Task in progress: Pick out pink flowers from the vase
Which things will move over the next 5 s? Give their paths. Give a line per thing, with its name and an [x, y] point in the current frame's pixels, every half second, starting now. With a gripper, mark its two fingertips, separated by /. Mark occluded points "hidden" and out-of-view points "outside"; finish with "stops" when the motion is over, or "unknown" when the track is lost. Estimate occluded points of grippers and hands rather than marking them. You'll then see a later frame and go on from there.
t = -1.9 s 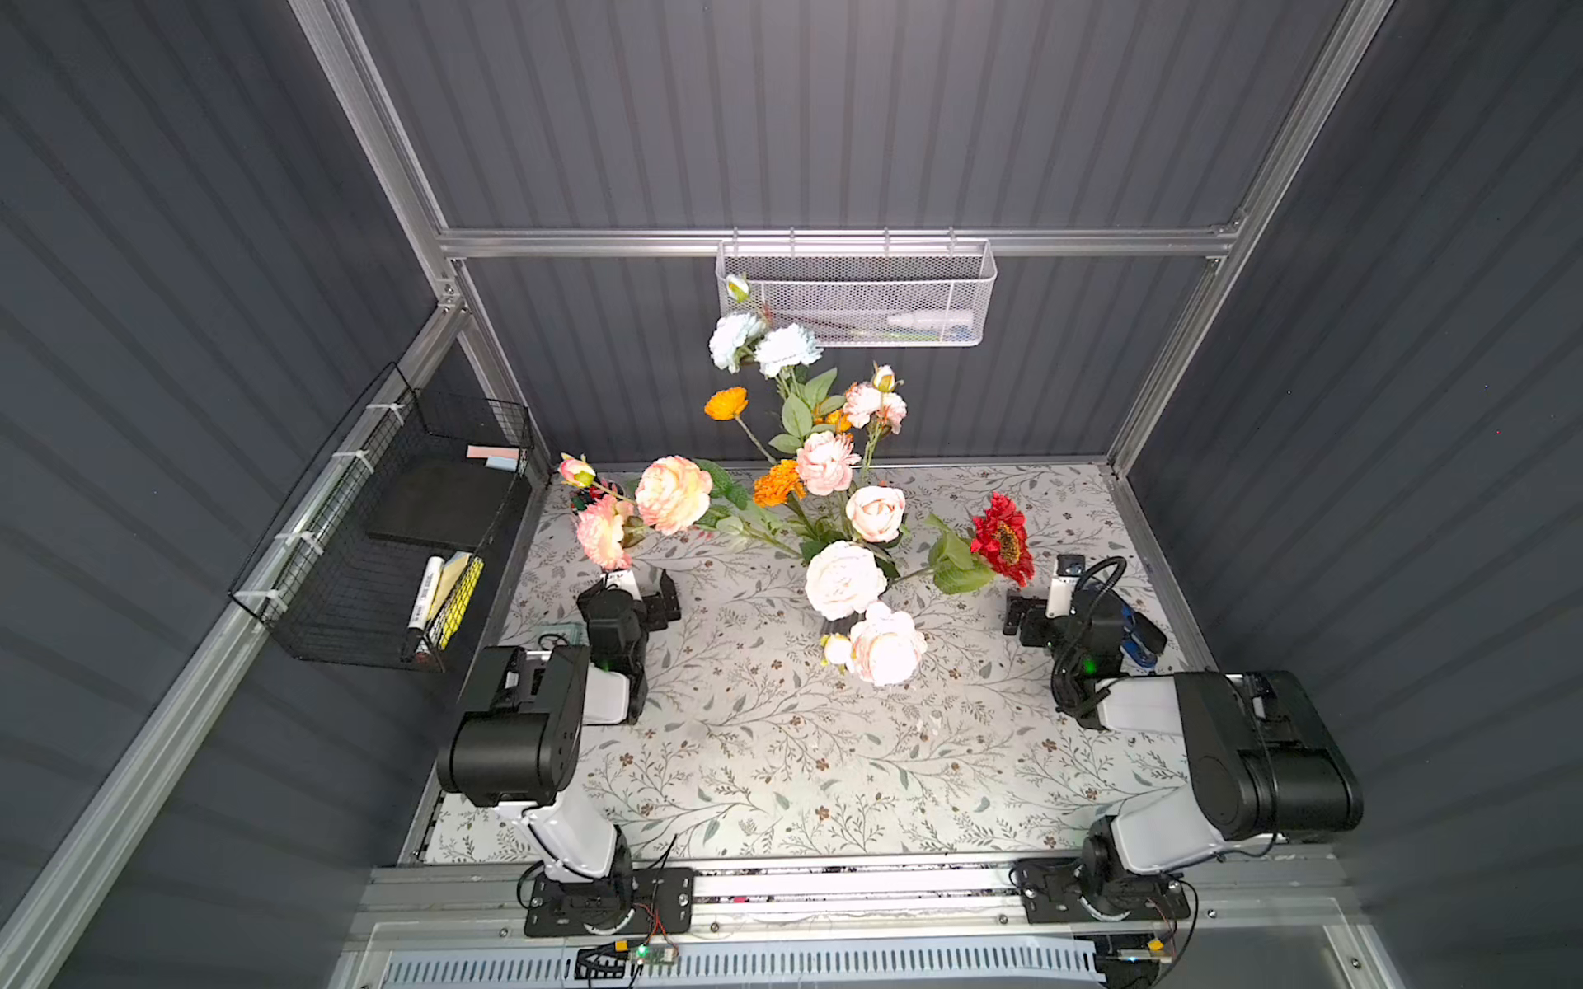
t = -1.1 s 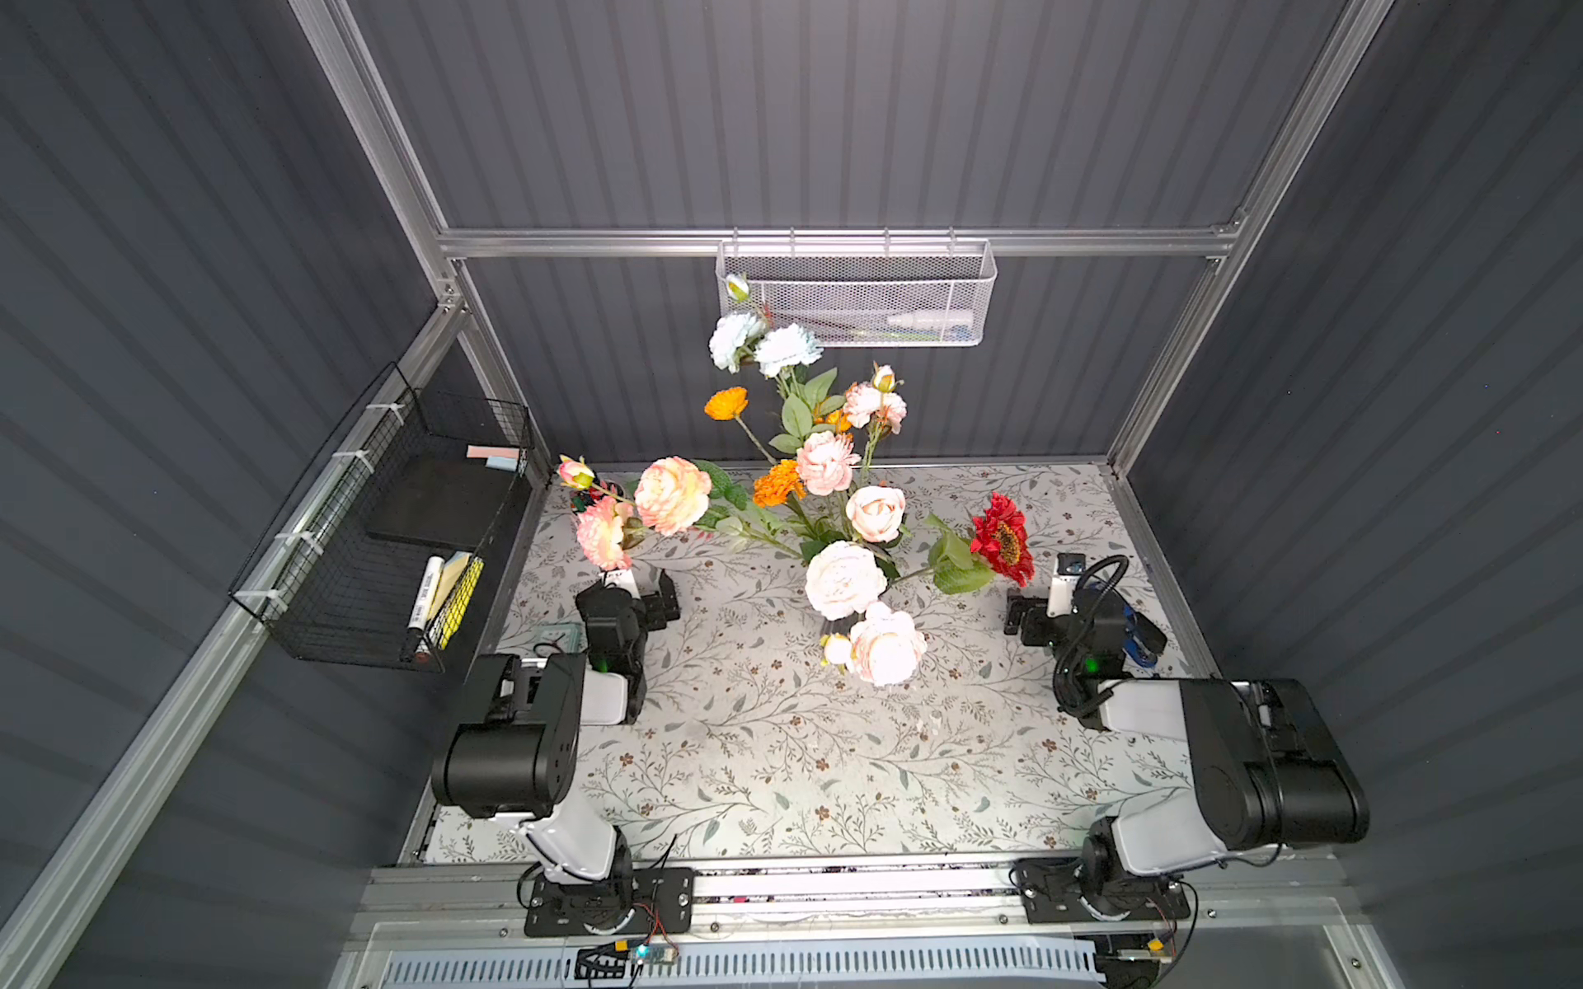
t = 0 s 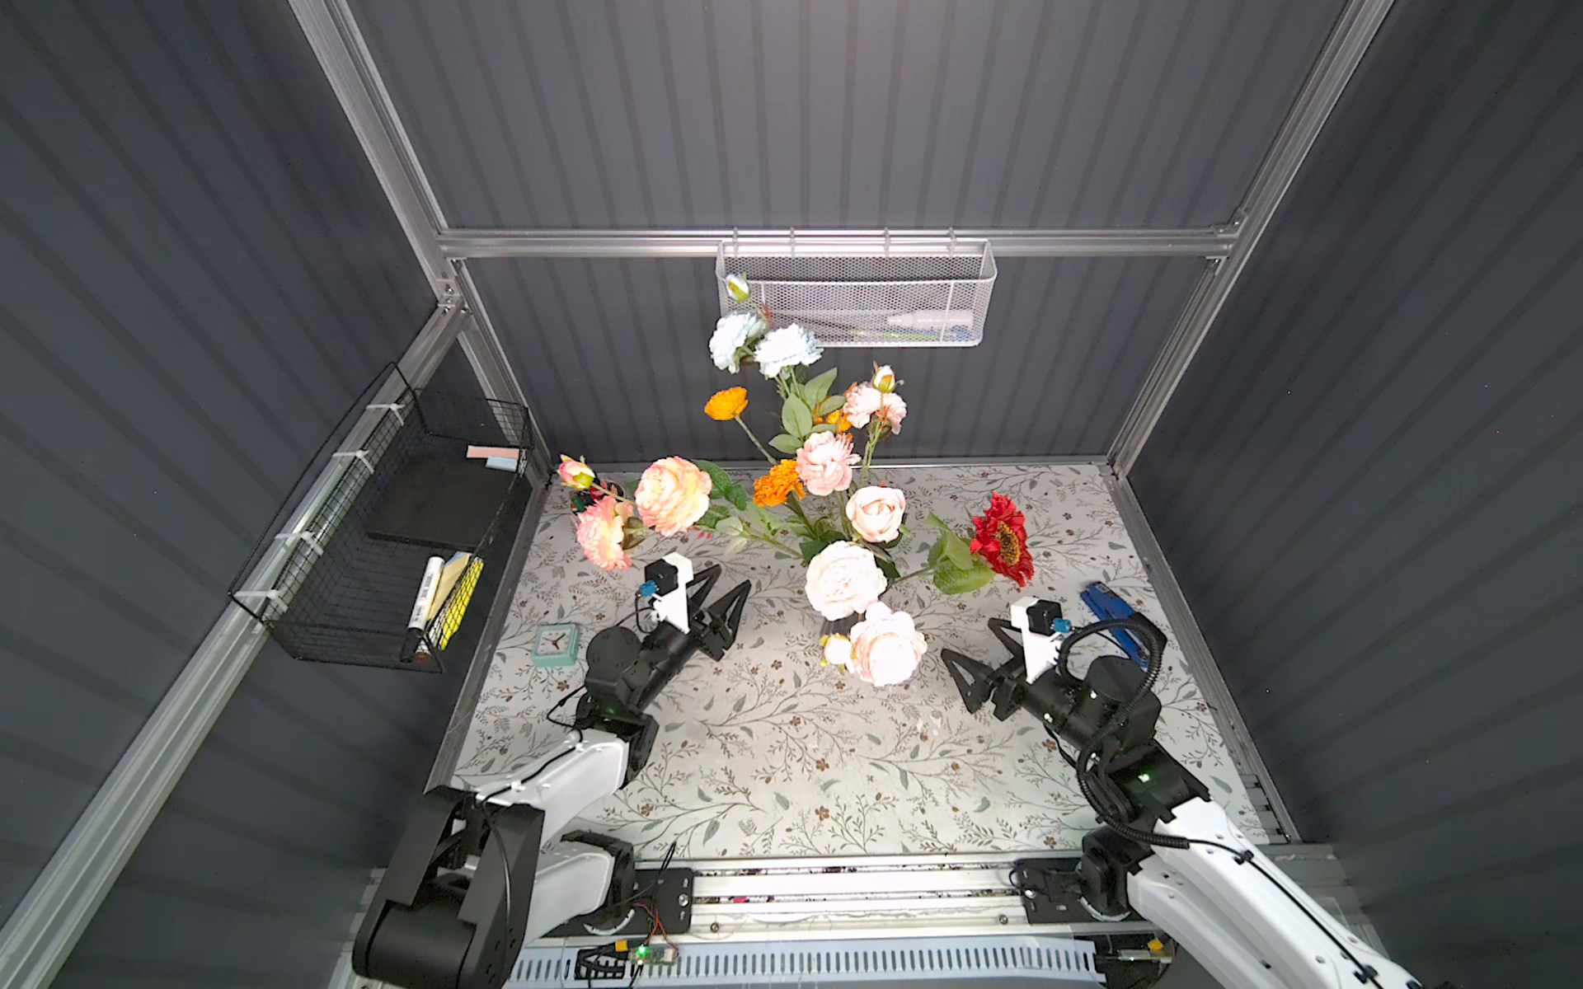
peach-pink peony stem with bud: [693, 519] [693, 519] [695, 515] [698, 510] [707, 484] [708, 454] [707, 410] [648, 341] [477, 339] [564, 439] [641, 522]
robot's left gripper: [721, 568]/[749, 583] [773, 563]/[791, 582] [800, 550]/[813, 567] [810, 547]/[818, 559] [818, 538]/[820, 542] [818, 521]/[819, 524] [816, 489]/[818, 493] [795, 431]/[798, 435] [703, 428]/[708, 430] [691, 536]/[695, 538] [740, 631]/[743, 634]
robot's right gripper: [943, 653]/[989, 623] [904, 701]/[938, 651] [891, 704]/[927, 652] [889, 703]/[926, 652] [888, 697]/[926, 646] [888, 684]/[929, 632] [888, 666]/[932, 614] [895, 666]/[940, 616] [905, 667]/[952, 616] [904, 685]/[941, 626] [856, 764]/[873, 692]

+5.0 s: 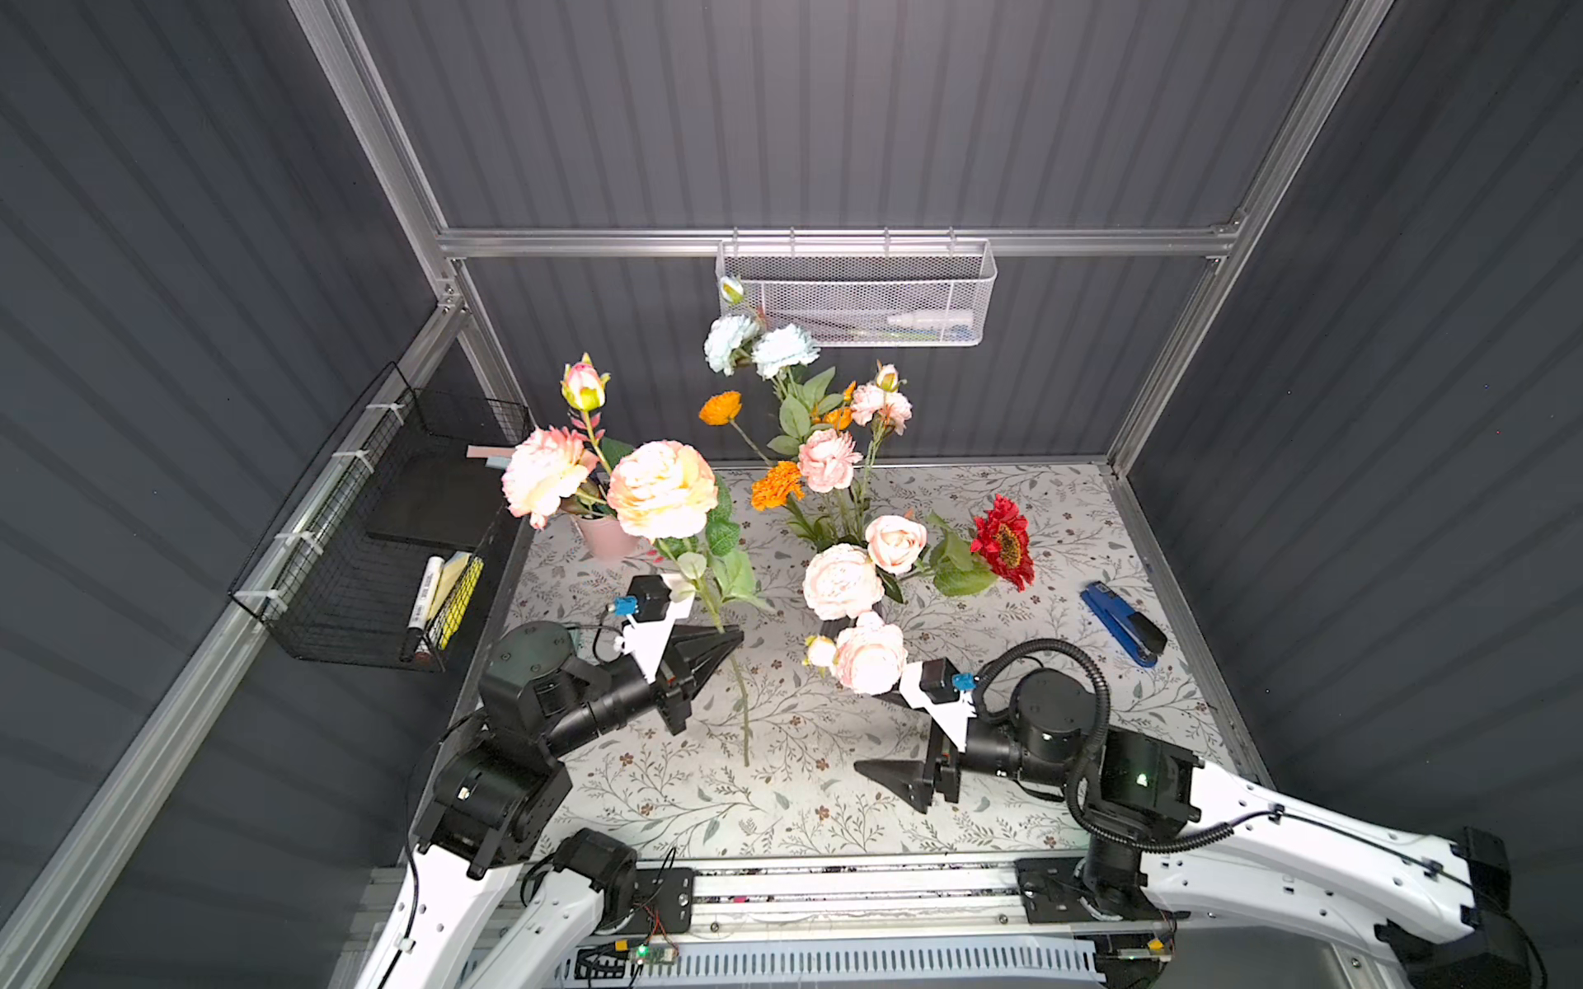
peach-pink peony stem with bud: [641, 522] [657, 540] [654, 544] [649, 546] [666, 551] [758, 532] [990, 465] [1121, 426] [1124, 437] [1046, 488] [993, 529]
pale pink peony stem with bud: [853, 618] [822, 608] [804, 598] [797, 594] [802, 599] stops
single light pink rose: [890, 556] [882, 569] [871, 579] stops
robot's left gripper: [740, 631]/[743, 634] [758, 649]/[760, 652] [768, 656]/[769, 661] [767, 658]/[769, 663] [756, 641]/[771, 684] [737, 637]/[762, 693] [742, 616]/[769, 667] [747, 611]/[774, 654] [751, 586]/[780, 620] [758, 589]/[786, 617] [779, 579]/[798, 601]
robot's right gripper: [856, 764]/[873, 692] [793, 736]/[810, 678] [765, 717]/[780, 671] [750, 704]/[755, 688] [773, 700]/[775, 695] [831, 717]/[832, 711] [975, 662]/[978, 657] [1080, 622]/[1085, 620] [1086, 606]/[1091, 605] [1028, 593]/[1031, 593] [996, 600]/[999, 601]

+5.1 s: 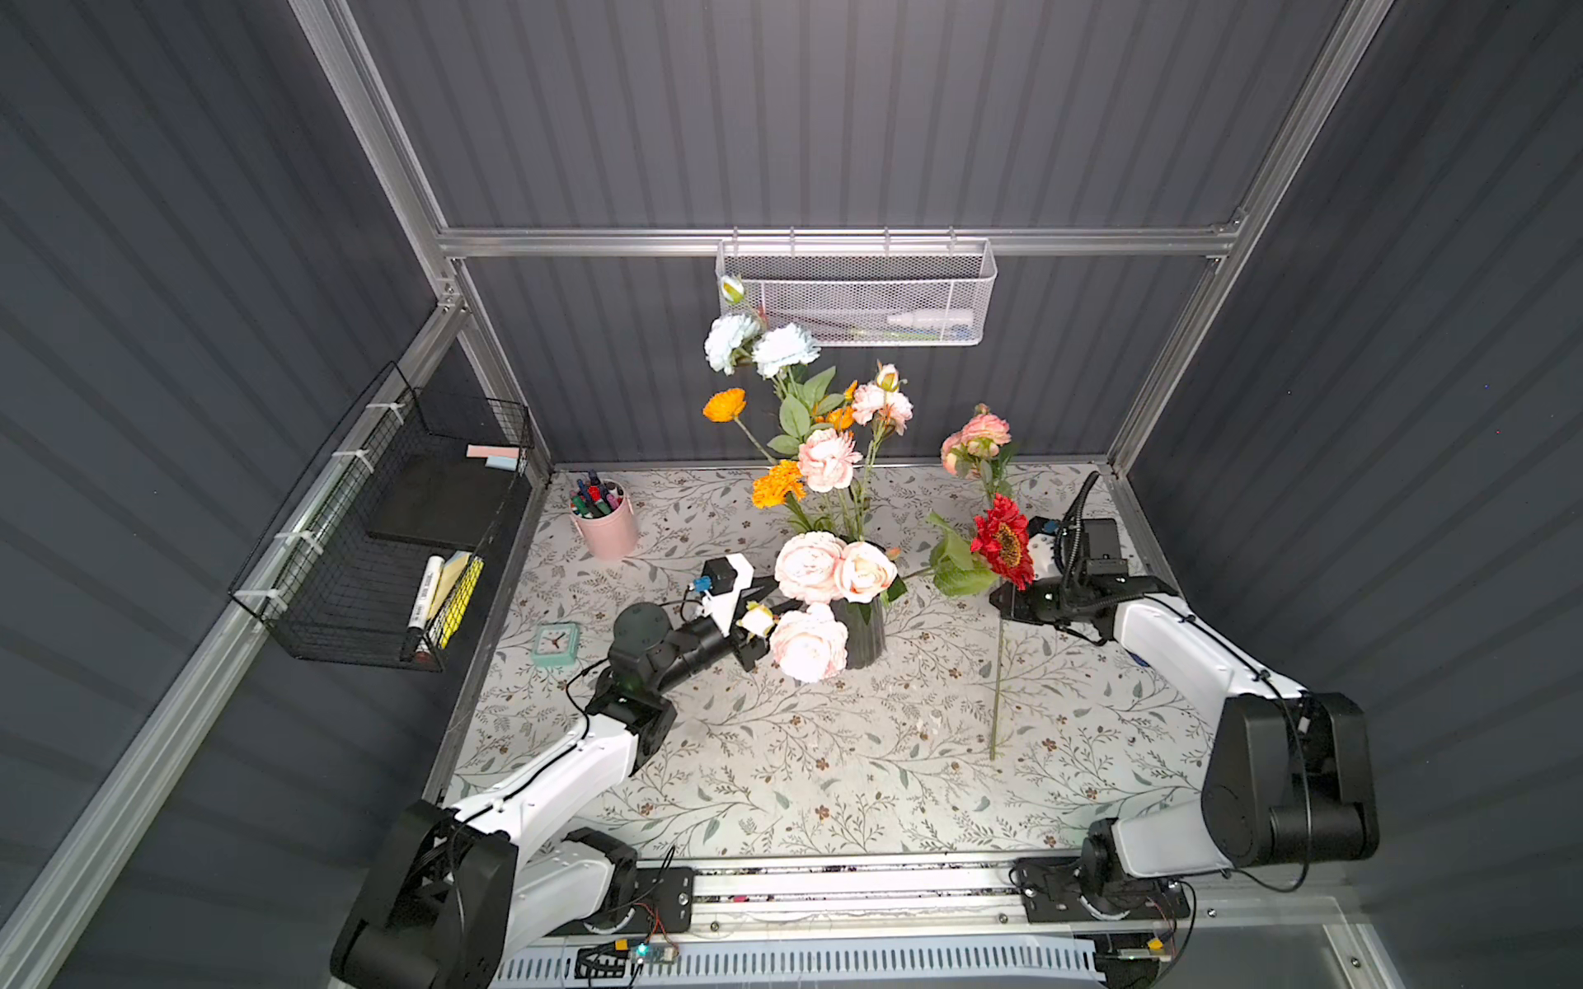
peach-pink peony stem with bud: [984, 537] [965, 566] [962, 574] stops
pale pink peony stem with bud: [809, 606] [809, 606] [809, 606] [809, 606] [809, 606] [809, 606] [806, 596] [799, 573] [799, 549] [809, 520] [794, 498]
single light pink rose: [866, 584] [866, 584] [866, 584] [866, 584] [866, 584] [866, 584] [865, 582] [864, 578] [862, 591] [844, 599] [825, 597]
robot's left gripper: [783, 579]/[802, 601] [791, 580]/[809, 602] [794, 579]/[812, 604] [803, 584]/[819, 607] [817, 587]/[831, 608] [826, 577]/[839, 597] [838, 571]/[850, 589] [843, 576]/[849, 585] [847, 564]/[850, 570] [848, 541]/[852, 548] [839, 517]/[842, 523]
robot's right gripper: [991, 600]/[994, 601] [973, 619]/[976, 620] [967, 627]/[975, 629] [972, 623]/[990, 626] [942, 648]/[983, 624] [950, 685]/[987, 638] [941, 688]/[977, 638] stops

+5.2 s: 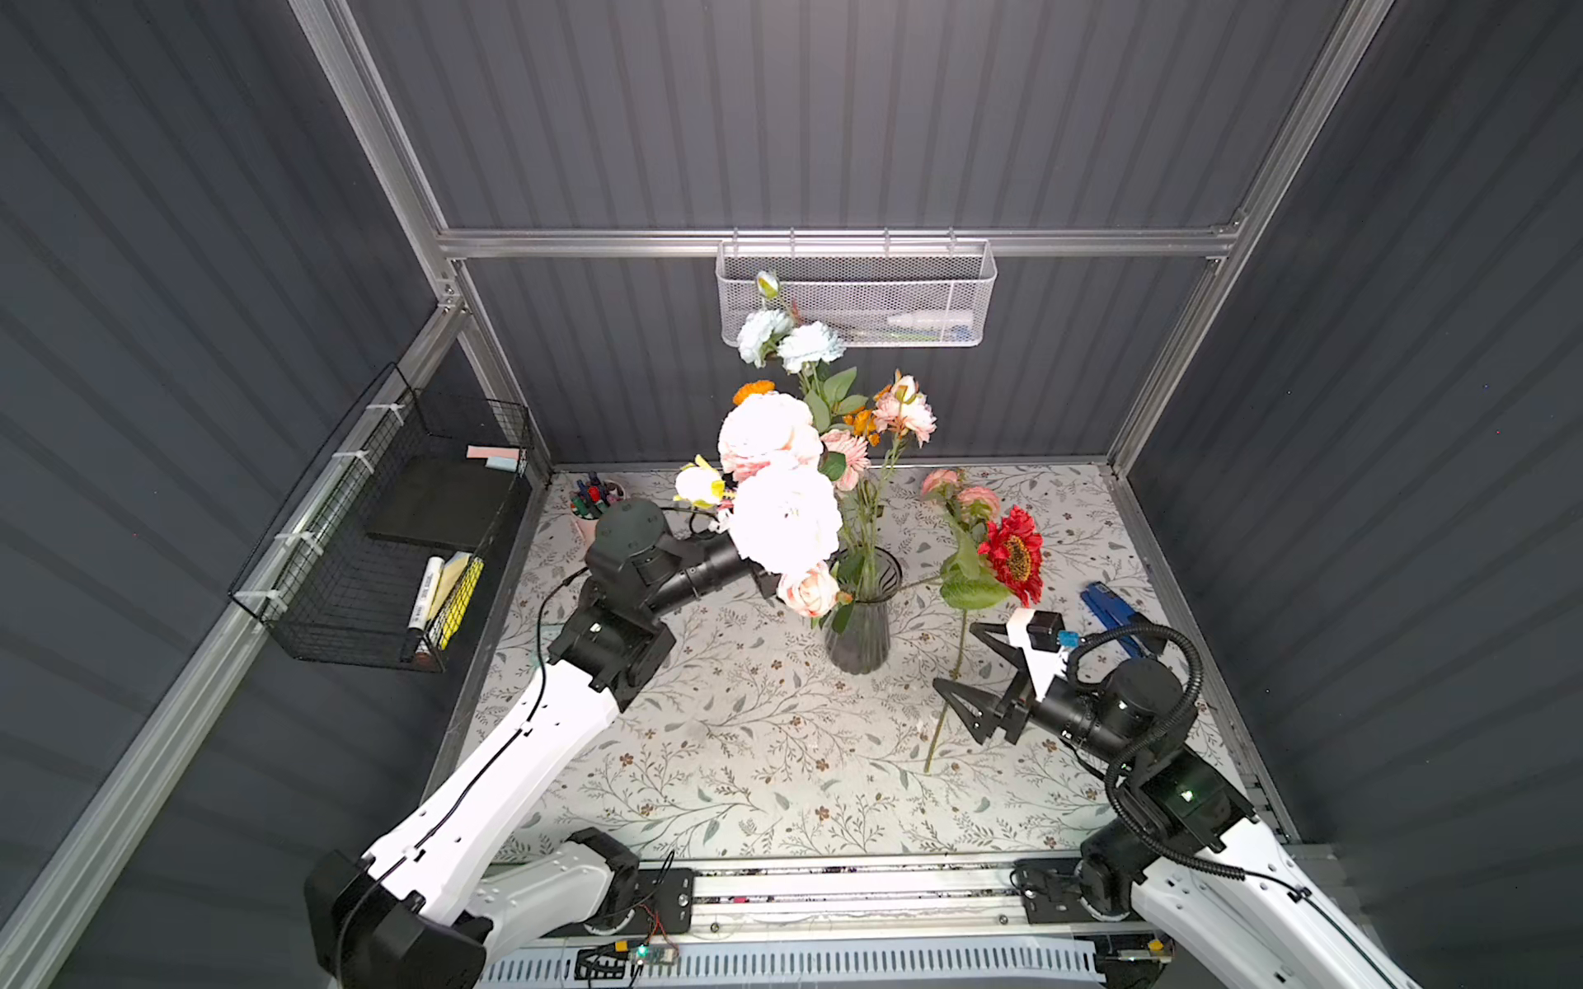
pale pink peony stem with bud: [782, 492] [678, 492] [569, 433] [638, 511] [733, 600] [760, 596] [758, 593] [773, 584] [899, 545] [1026, 498] [1081, 492]
robot's left gripper: [828, 501]/[832, 507] [768, 470]/[774, 476] [643, 450]/[651, 455] [749, 577]/[754, 582] [775, 643]/[777, 651] [791, 645]/[793, 652] [791, 644]/[793, 652] [774, 622]/[790, 685] [751, 611]/[776, 678] [722, 590]/[761, 642] [740, 591]/[778, 631]
robot's right gripper: [935, 680]/[970, 628] [932, 678]/[967, 624] [915, 695]/[944, 632] [871, 725]/[890, 654] [805, 681]/[818, 626] [773, 689]/[781, 645] [774, 668]/[776, 659] [779, 667]/[780, 661] [870, 631]/[873, 625] [1028, 589]/[1033, 586] [1061, 579]/[1066, 578]

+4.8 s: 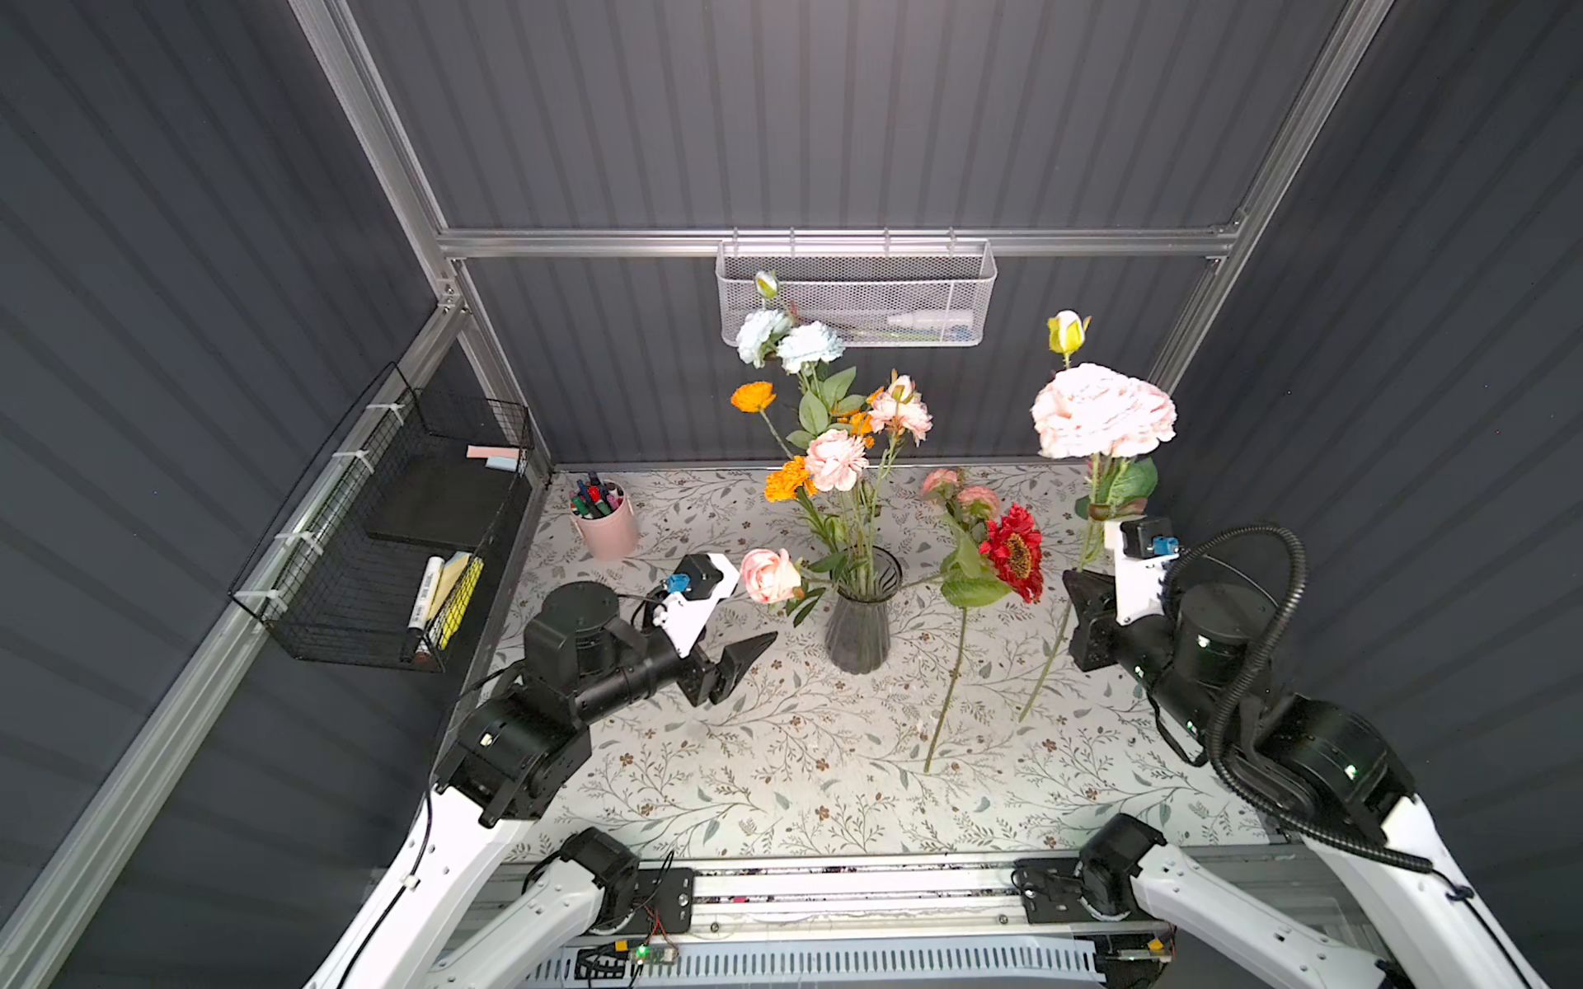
pale pink peony stem with bud: [1098, 470] [1056, 524] [1004, 564] [997, 566] [988, 569] stops
robot's left gripper: [737, 588]/[775, 634] [744, 606]/[781, 646] [760, 589]/[795, 626] [764, 581]/[800, 616] [764, 584]/[799, 618] [762, 588]/[798, 622] [768, 589]/[802, 624] [776, 590]/[807, 624] [794, 592]/[816, 621] [798, 600]/[818, 628] [824, 591]/[840, 615]
robot's right gripper: [1064, 574]/[1069, 573] [1040, 604]/[1045, 605] [1003, 616]/[1006, 616] [996, 614]/[1000, 615] [989, 606]/[992, 607] [983, 609]/[991, 610] [977, 608]/[996, 611] [973, 600]/[1020, 604] [977, 620]/[1031, 617] [967, 651]/[1014, 629] [959, 660]/[1004, 632]

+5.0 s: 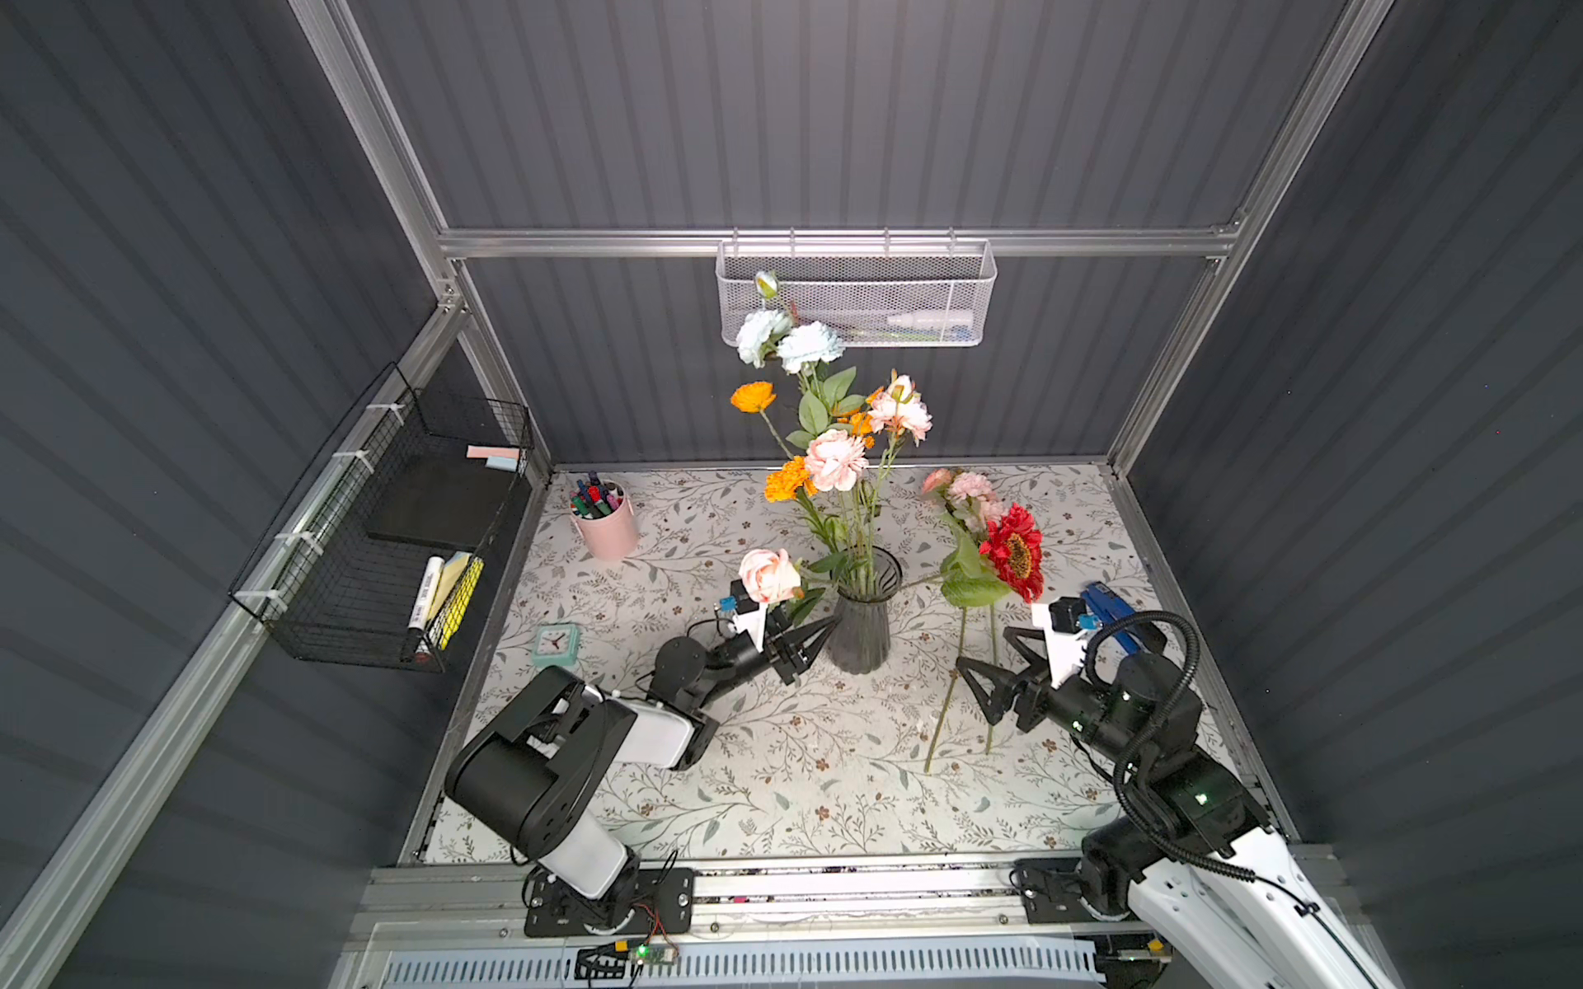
single light pink rose: [791, 586] [791, 586] [791, 586] [796, 568] [806, 530] [816, 492] [822, 455] [784, 423] [665, 394] [684, 443] [776, 515]
robot's left gripper: [824, 591]/[840, 615] [834, 577]/[849, 600] [843, 573]/[852, 588] [848, 569]/[853, 578] [856, 556]/[858, 560] [864, 524]/[867, 528] [868, 490]/[870, 494] [857, 467]/[860, 471] [794, 452]/[797, 457] [765, 508]/[769, 512] [814, 575]/[816, 578]
robot's right gripper: [959, 660]/[1004, 632] [949, 674]/[988, 637] [942, 687]/[977, 641] [935, 687]/[969, 643] [934, 687]/[968, 643] [931, 686]/[965, 641] [930, 686]/[963, 639] [929, 686]/[962, 639] [931, 684]/[964, 637] [924, 692]/[953, 645] [878, 710]/[897, 662]

